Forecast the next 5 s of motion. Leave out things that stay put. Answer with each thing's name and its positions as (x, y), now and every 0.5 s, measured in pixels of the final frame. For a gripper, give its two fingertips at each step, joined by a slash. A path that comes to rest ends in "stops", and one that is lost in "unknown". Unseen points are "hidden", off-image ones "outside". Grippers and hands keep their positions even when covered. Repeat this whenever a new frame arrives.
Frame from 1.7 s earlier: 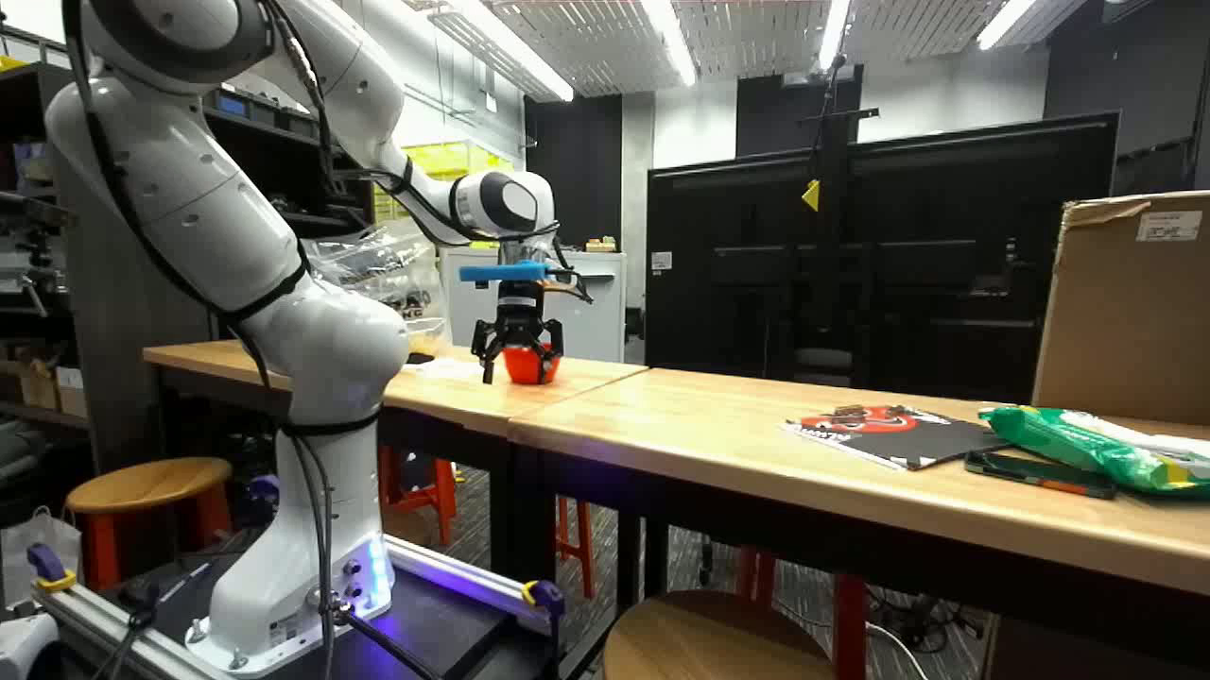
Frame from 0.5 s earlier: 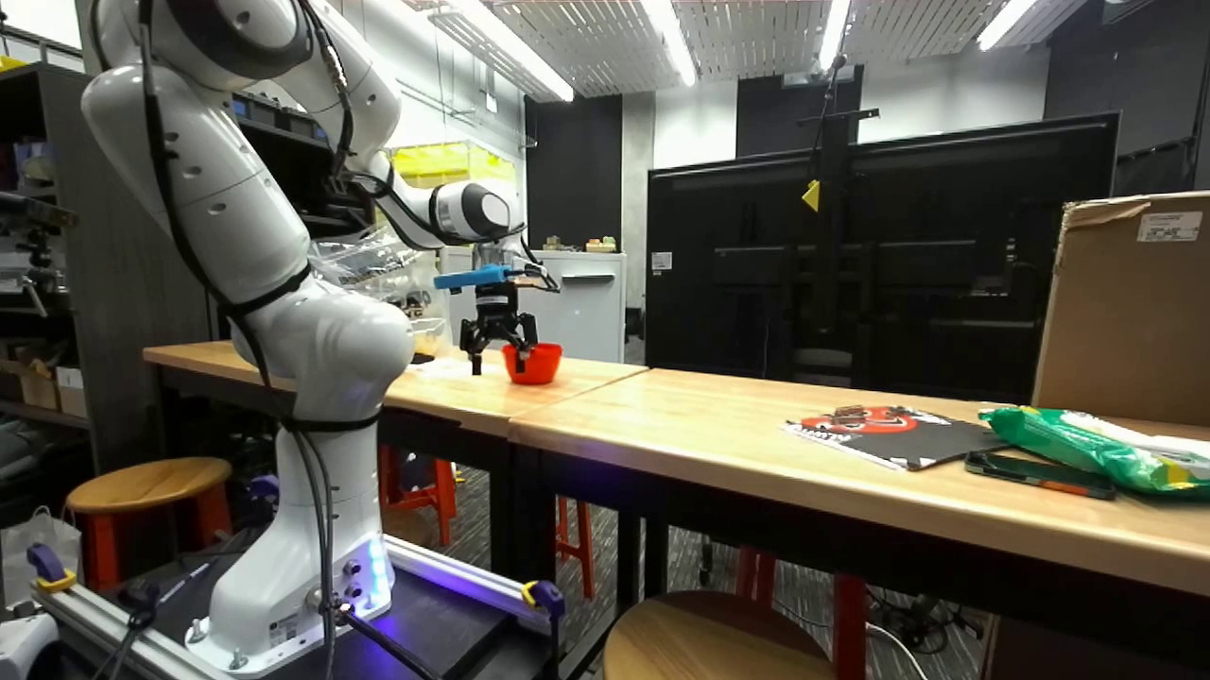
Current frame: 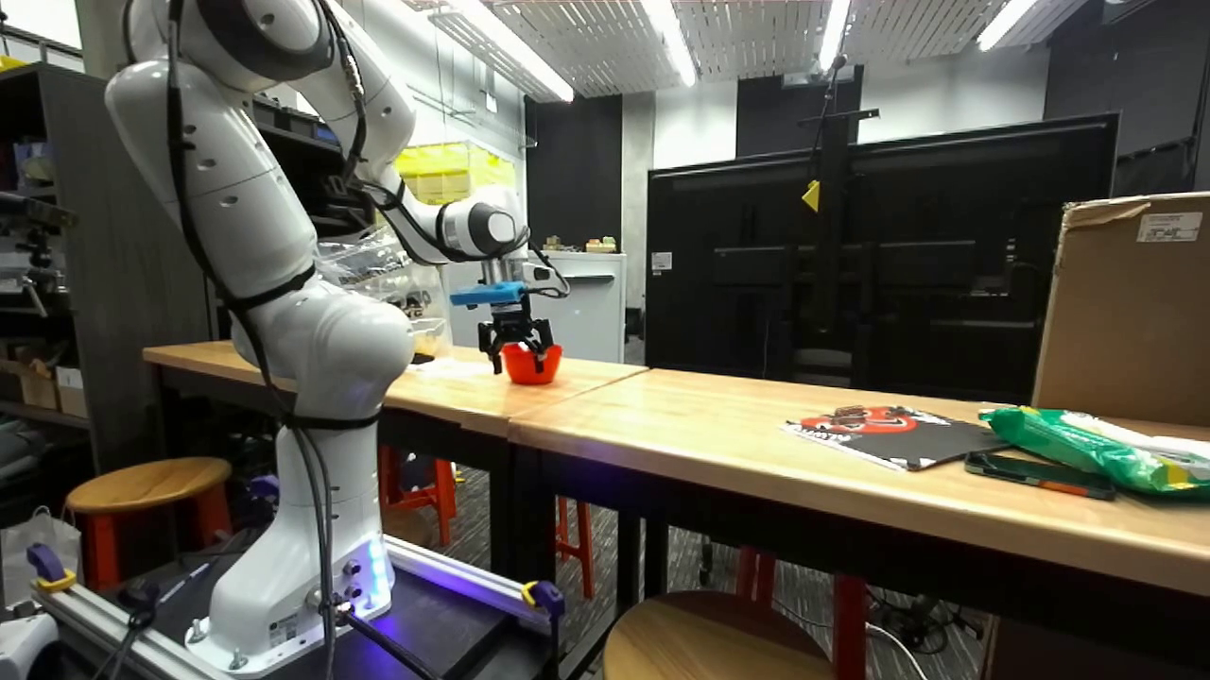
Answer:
gripper: (538, 373)/(501, 374) (549, 372)/(509, 374) (541, 352)/(501, 357) (538, 358)/(496, 364) (542, 363)/(499, 371) (539, 346)/(498, 356) (537, 345)/(499, 355) (545, 349)/(508, 360) (552, 350)/(525, 358) (550, 354)/(542, 356) (550, 352)/(543, 355)

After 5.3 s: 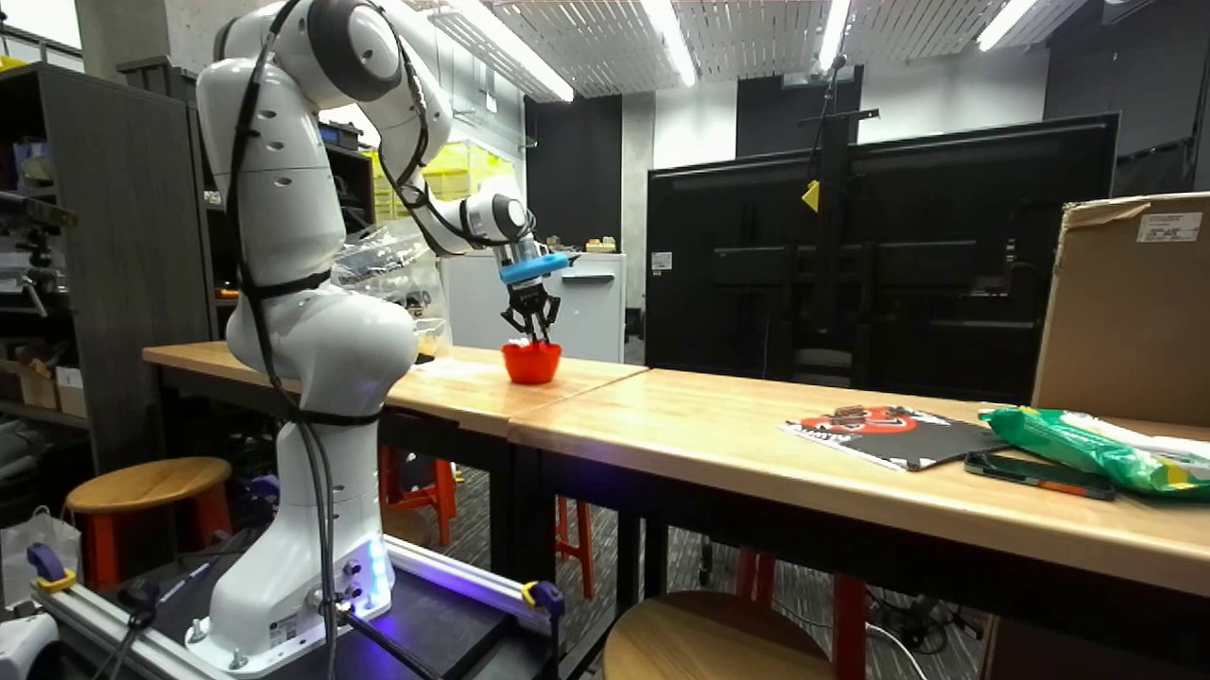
small red cup: (535, 351) (523, 341) (516, 332) (495, 338) (487, 357) (482, 370) (473, 369) (463, 366) (456, 360) (454, 355) (455, 350)
gripper: (546, 345)/(538, 347) (535, 330)/(528, 333) (525, 321)/(518, 324) (503, 322)/(496, 325) (495, 345)/(488, 348) (493, 364)/(485, 367) (482, 361)/(474, 364) (472, 360)/(465, 363) (465, 357)/(458, 360) (463, 347)/(456, 350) (464, 347)/(457, 350)

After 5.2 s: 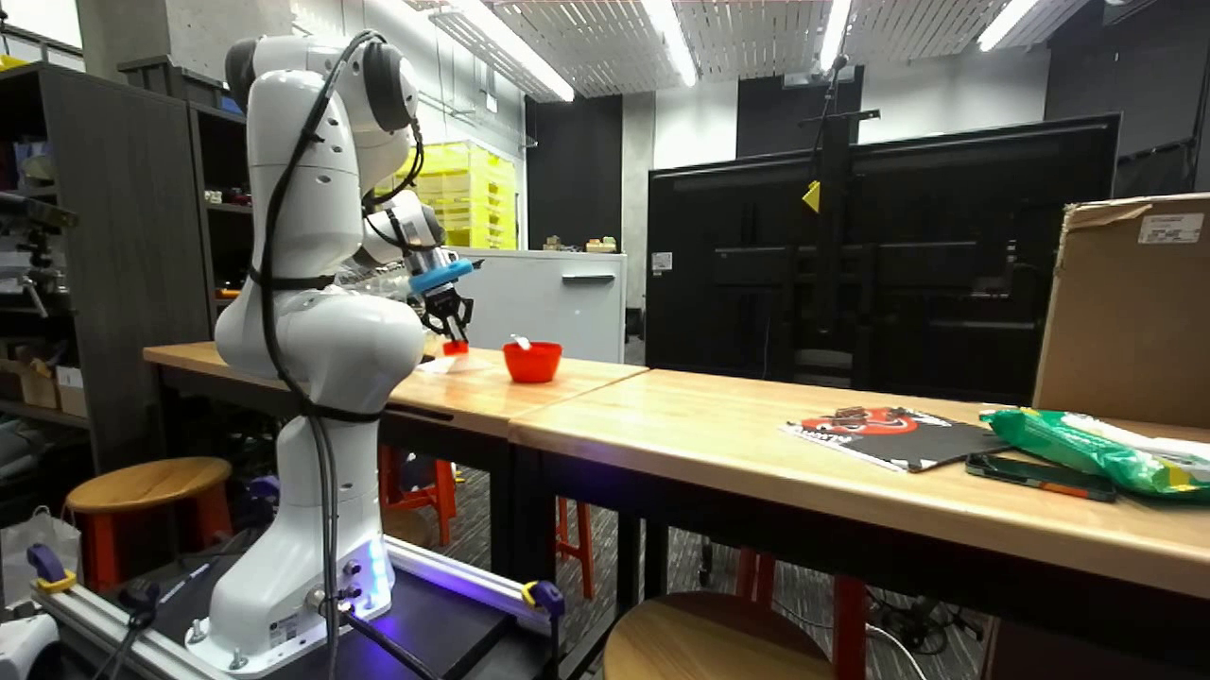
gripper: (465, 343)/(458, 346) (471, 337)/(464, 340) (478, 339)/(471, 342) (478, 345)/(471, 348) (477, 350)/(471, 353) (477, 355)/(469, 359) (486, 360)/(462, 368) (499, 356)/(463, 368) (484, 347)/(449, 360) (467, 335)/(432, 348) (449, 325)/(414, 338)

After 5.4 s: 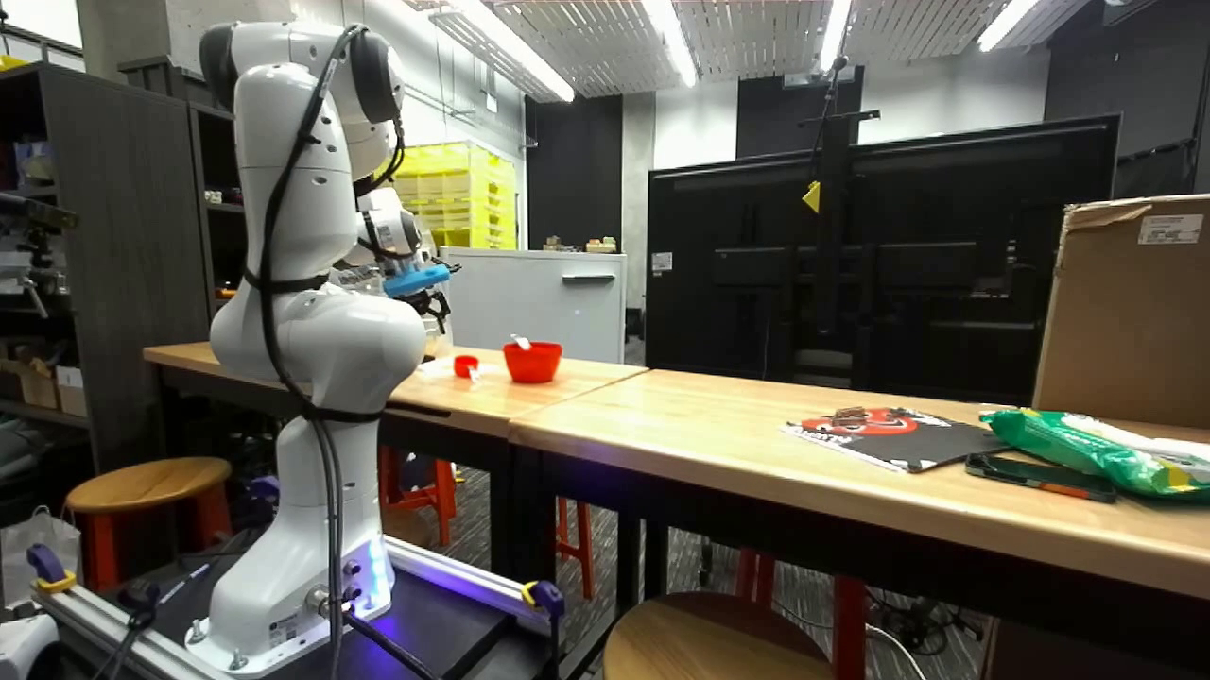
gripper: (442, 333)/(407, 345) (456, 352)/(423, 362) (473, 317)/(443, 328) (467, 317)/(436, 326) (464, 336)/(433, 341) (454, 344)/(423, 345) (442, 351)/(411, 351) (419, 345)/(389, 345) stops

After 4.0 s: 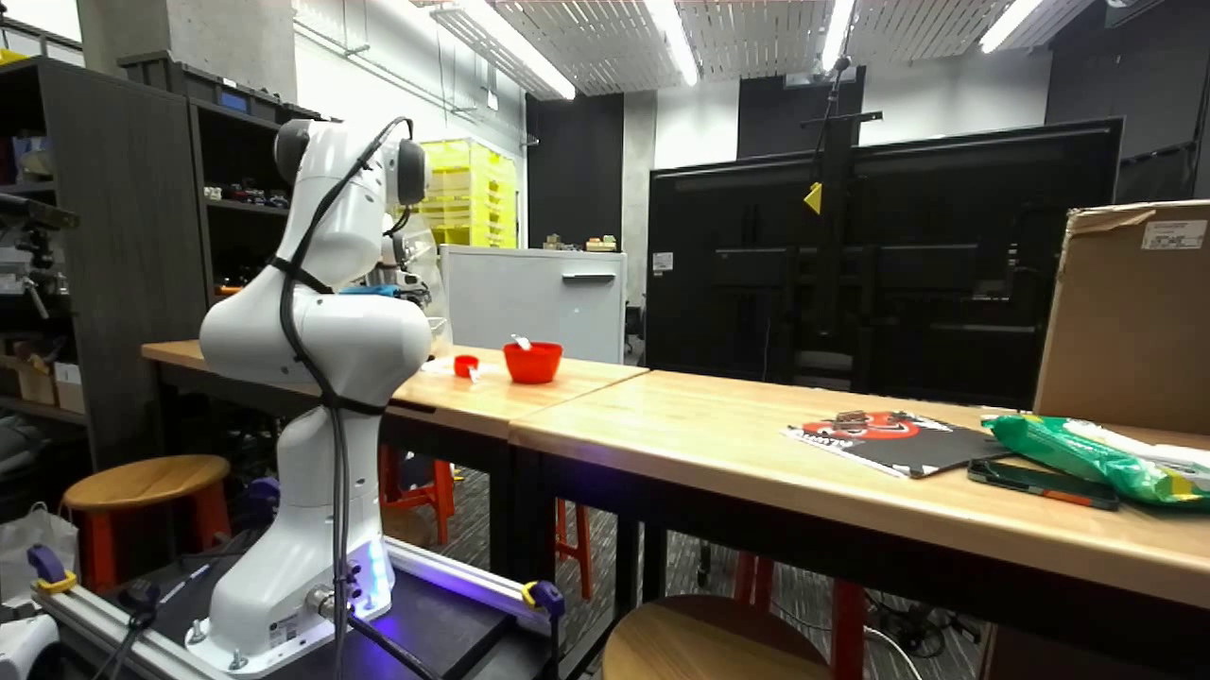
black spatula: (408, 359) (408, 359) (408, 359) (408, 359) (408, 359) (408, 359) hidden (405, 351) (411, 337) (428, 314) (450, 298)
gripper: (409, 351)/(378, 351) (411, 352)/(381, 353) (416, 351)/(387, 352) (416, 353)/(391, 354) (416, 357)/(391, 358) (409, 361)/(399, 361) (406, 360)/(405, 360) (410, 355)/(409, 355) (422, 338)/(421, 338) (436, 307)/(435, 307) (457, 297)/(456, 298)

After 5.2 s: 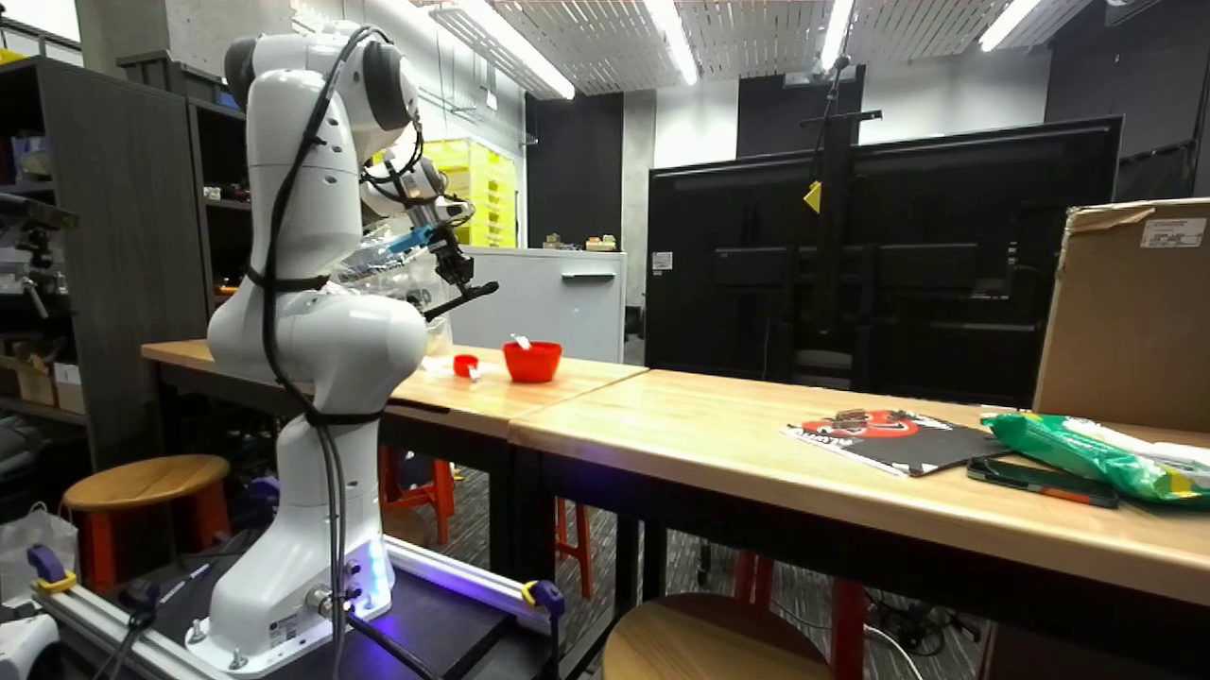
black spatula: (461, 298) (495, 304) (502, 309) (507, 315) (509, 321) (504, 326) (498, 331) (494, 334) (497, 347) (501, 360) (505, 374)
gripper: (471, 297)/(470, 297) (506, 300)/(505, 300) (526, 314)/(525, 315) (526, 316)/(524, 316) (518, 317)/(516, 317) (514, 322)/(512, 322) (507, 328)/(505, 328) (503, 328)/(502, 328) (511, 342)/(509, 342) (515, 362)/(513, 362) (519, 364)/(513, 363)

